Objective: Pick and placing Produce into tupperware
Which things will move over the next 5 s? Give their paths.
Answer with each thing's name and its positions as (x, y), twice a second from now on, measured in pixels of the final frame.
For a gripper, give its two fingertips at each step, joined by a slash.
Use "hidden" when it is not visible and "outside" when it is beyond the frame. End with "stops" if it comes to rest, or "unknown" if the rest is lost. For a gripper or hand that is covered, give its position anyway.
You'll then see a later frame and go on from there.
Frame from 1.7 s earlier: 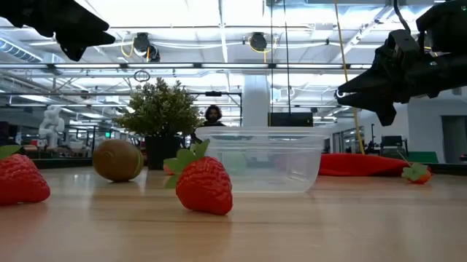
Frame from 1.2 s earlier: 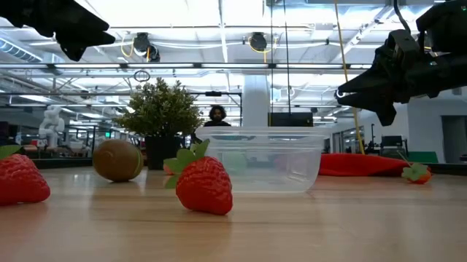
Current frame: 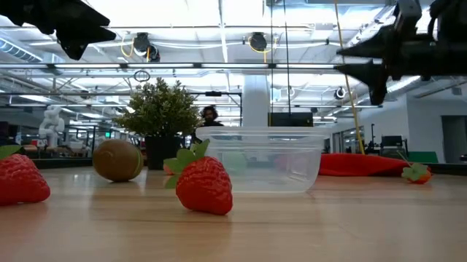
robot's left gripper: (116, 34)/(110, 23) outside (84, 54)/(71, 43) (97, 96)/(101, 88) (104, 99)/(114, 90) (113, 102)/(140, 79) (113, 98)/(139, 68) (104, 106)/(139, 85) (88, 131)/(128, 117) (124, 121)/(156, 97) (106, 128)/(140, 112)
robot's right gripper: (337, 63)/(335, 75) outside outside outside outside outside outside outside outside outside outside

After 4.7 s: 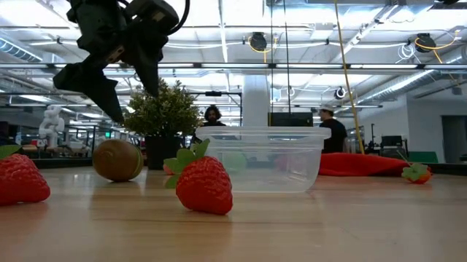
brown kiwi: (117, 160) (117, 160) (117, 160) (117, 160) (117, 160) (117, 160) (119, 160) (140, 125) (200, 82) (242, 97) (241, 117)
robot's left gripper: (123, 121)/(154, 98) (102, 130)/(137, 117) (110, 146)/(145, 136) (111, 147)/(147, 137) (101, 166)/(140, 157) (103, 177)/(142, 169) (111, 175)/(139, 169) (125, 143)/(154, 130) (195, 102)/(218, 75) (253, 117)/(278, 90) (240, 128)/(267, 112)

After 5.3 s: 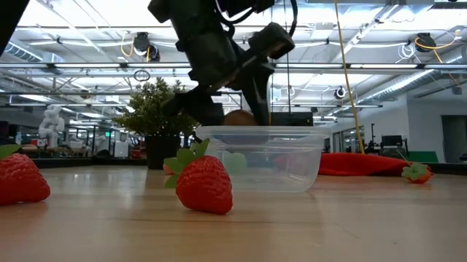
brown kiwi: (240, 130) (247, 133) (254, 135) (266, 146) (279, 158) stops
robot's left gripper: (238, 147)/(265, 133) (244, 157)/(272, 143) (251, 155)/(279, 140) (256, 154)/(289, 133) (250, 124)/(281, 100) (186, 111)/(211, 104) (163, 140)/(185, 142) (166, 159)/(189, 159) (166, 161)/(188, 161) (164, 173)/(186, 173) (168, 173)/(180, 173)

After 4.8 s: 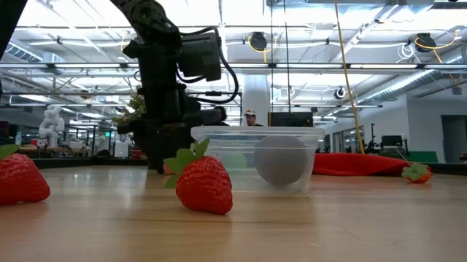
small pink fruit piece: (172, 167) (172, 156) (188, 111) (216, 92) (225, 114) (235, 136) (238, 146) (241, 148) (243, 146) (241, 146) (238, 147)
robot's left gripper: (165, 173)/(185, 173) (170, 172)/(176, 172) (192, 112)/(202, 108) (219, 111)/(230, 104) (243, 129)/(255, 122) (241, 150)/(252, 144) (240, 153)/(251, 148) (239, 160)/(251, 155) (250, 149)/(261, 143) (240, 153)/(251, 148) (239, 153)/(250, 148)

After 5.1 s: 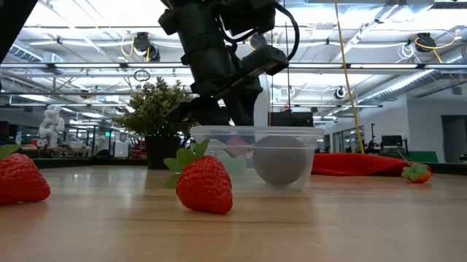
brown kiwi: (280, 160) (280, 160) (280, 160) (280, 160) (280, 160) (276, 160) (271, 161) (267, 161) stops
small pink fruit piece: (238, 147) (242, 145) (239, 132) (245, 107) (245, 106) (242, 118) (239, 134) (236, 149) (237, 150) (239, 148) (241, 151)
clear plastic tupperware: (256, 159) (256, 159) (256, 159) (256, 159) (256, 159) (252, 158) (246, 158) (241, 158) stops
robot's left gripper: (239, 153)/(250, 148) (242, 151)/(253, 146) (238, 141)/(249, 135) (243, 117)/(253, 110) (249, 112)/(260, 104) (234, 121)/(245, 114) (235, 141)/(246, 136) (233, 161)/(244, 157) (240, 155)/(251, 150) stops

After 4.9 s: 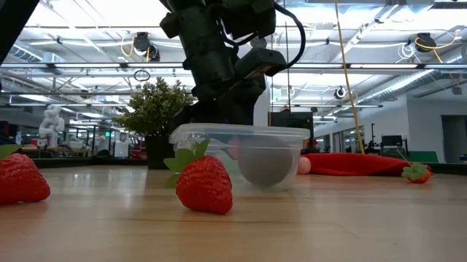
small pink fruit piece: (241, 148) (242, 164) stops
robot's left gripper: (240, 155)/(249, 151) (237, 157)/(251, 151) (234, 150)/(258, 139) (217, 74)/(239, 50) (148, 106)/(171, 96) (170, 128)/(198, 118) (160, 138)/(187, 132) (163, 145)/(190, 141) (171, 151)/(193, 148) (177, 152)/(189, 150) (184, 150)/(185, 150)

